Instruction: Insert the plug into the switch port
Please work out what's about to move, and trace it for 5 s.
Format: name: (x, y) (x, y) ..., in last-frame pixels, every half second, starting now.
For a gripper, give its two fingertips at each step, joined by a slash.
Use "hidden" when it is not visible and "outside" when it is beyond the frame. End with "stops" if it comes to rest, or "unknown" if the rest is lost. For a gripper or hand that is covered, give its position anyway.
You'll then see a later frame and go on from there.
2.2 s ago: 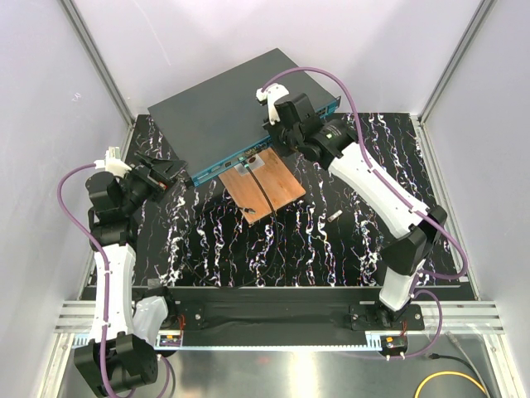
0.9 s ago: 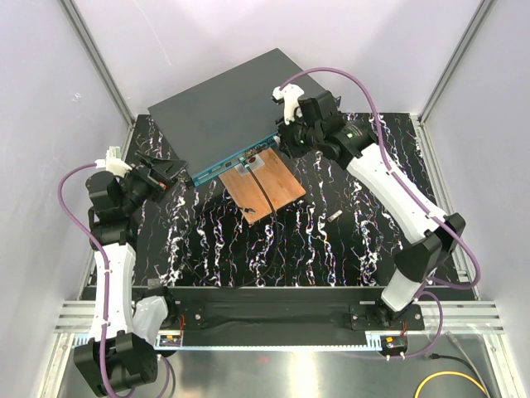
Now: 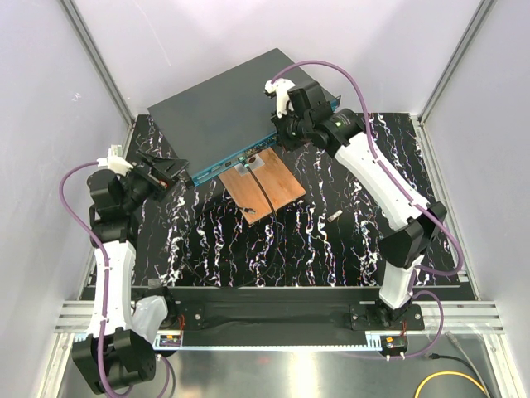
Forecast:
small silver plug module: (334, 216) (334, 216) (334, 216) (334, 216) hidden hidden hidden hidden hidden (345, 171) (341, 154)
robot's left gripper: (178, 177)/(186, 161) (179, 176)/(187, 160) (179, 175)/(188, 159) (176, 167)/(185, 152) (169, 150)/(182, 141) (171, 147)/(186, 145) (173, 148)/(188, 147) (174, 147)/(188, 147) (176, 146)/(190, 146) (175, 131)/(198, 140) (252, 140)/(273, 163)
robot's right gripper: (278, 142)/(278, 142) (278, 142)/(278, 142) (277, 142)/(277, 142) (291, 159)/(299, 153) (324, 214)/(335, 194) (330, 225)/(333, 208) (330, 223)/(328, 207) (330, 220)/(327, 211) (332, 211)/(332, 211) (340, 173)/(340, 173) (343, 146)/(343, 146)

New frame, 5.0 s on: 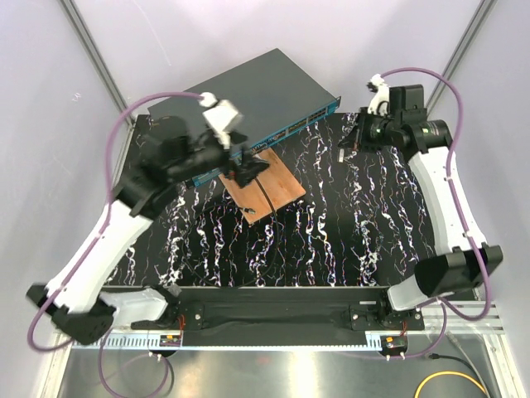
small silver plug module: (341, 154) hidden hidden (327, 168) (319, 191) (315, 212) (317, 227) (318, 235) (317, 237) hidden (308, 234)
robot's left gripper: (247, 138)/(269, 161) (312, 172)/(327, 187) (323, 174)/(336, 184) (330, 175)/(330, 175) (316, 204)/(316, 204) (313, 231)/(313, 231) (316, 243)/(316, 243) (317, 251)/(317, 251) (317, 252)/(317, 252) (317, 251)/(317, 251) (311, 210)/(315, 213)
robot's right gripper: (342, 146)/(342, 146) (342, 158)/(342, 158) (334, 162)/(334, 162) (329, 161)/(334, 163) (322, 177)/(340, 168) (338, 237)/(337, 205) (333, 235)/(325, 212) (325, 244)/(316, 228) (321, 242)/(317, 233) (319, 237)/(317, 233) (319, 232)/(318, 230)

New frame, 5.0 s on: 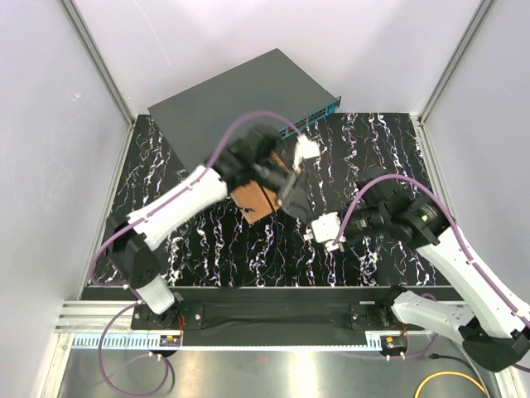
small silver plug module: (309, 236) (299, 199) (292, 154) (290, 143) (286, 140) stops
robot's left gripper: (312, 219)/(316, 221) (213, 109)/(229, 113) (144, 136)/(167, 129) (162, 169)/(177, 154) (165, 168)/(178, 153) stops
robot's right gripper: (318, 232)/(318, 231) (306, 204)/(306, 203) (300, 164)/(301, 163) (297, 154)/(298, 153) (291, 152)/(292, 151) stops

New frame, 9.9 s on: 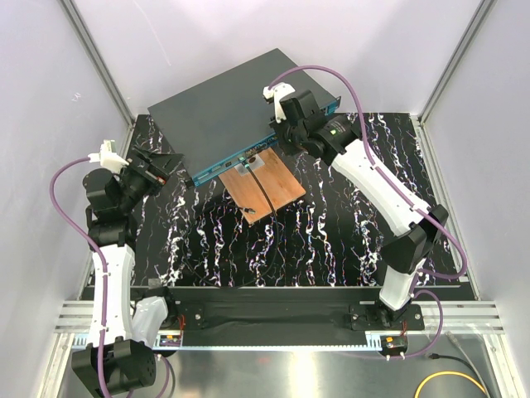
robot's left gripper: (171, 170)/(181, 155) (172, 170)/(182, 155) (174, 171)/(183, 155) (178, 166)/(186, 151) (181, 163)/(188, 150) (181, 163)/(188, 150) (182, 162)/(189, 150) (183, 162)/(190, 150) (186, 163)/(192, 151) (186, 163)/(194, 151) (171, 160)/(179, 146)
robot's right gripper: (283, 144)/(284, 144) (280, 142)/(282, 141) (278, 154)/(294, 143) (299, 155)/(306, 150) (291, 148)/(294, 146) (286, 142)/(289, 141) (283, 139)/(286, 138) (283, 141)/(284, 140) (282, 140)/(282, 140) (281, 141)/(282, 141) (298, 146)/(301, 144)

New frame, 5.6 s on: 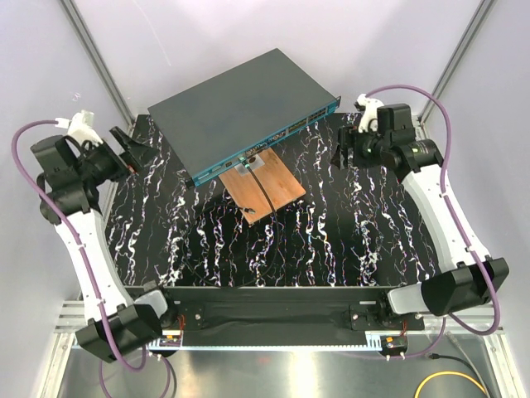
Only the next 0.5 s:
robot's left gripper: (138, 160)/(157, 150) (141, 215)/(167, 214)
robot's right gripper: (333, 162)/(355, 159) (345, 202)/(370, 201)

